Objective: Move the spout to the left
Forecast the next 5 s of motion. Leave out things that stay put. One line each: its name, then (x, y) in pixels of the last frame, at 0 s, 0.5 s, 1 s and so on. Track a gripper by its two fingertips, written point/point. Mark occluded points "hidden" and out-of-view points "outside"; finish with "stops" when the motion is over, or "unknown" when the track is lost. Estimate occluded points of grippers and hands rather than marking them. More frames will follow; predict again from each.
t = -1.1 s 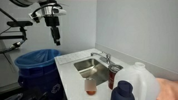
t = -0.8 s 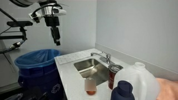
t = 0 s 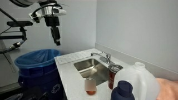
gripper: (59, 45)/(57, 43) (60, 43)/(58, 42) (65, 35)/(62, 35) (73, 38)/(70, 36) (87, 46)/(83, 43) (89, 47)/(85, 44) (93, 52)/(89, 49) (96, 55)/(92, 52) (96, 55)/(91, 52) (94, 53)/(90, 50) (94, 51)/(90, 48)

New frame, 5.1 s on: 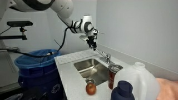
gripper: (95, 50)/(90, 48) (96, 49)/(92, 47) (98, 48)/(94, 46) (99, 48)/(95, 46) (99, 47)/(95, 45) (97, 42)/(93, 41) (96, 40)/(91, 38) stops

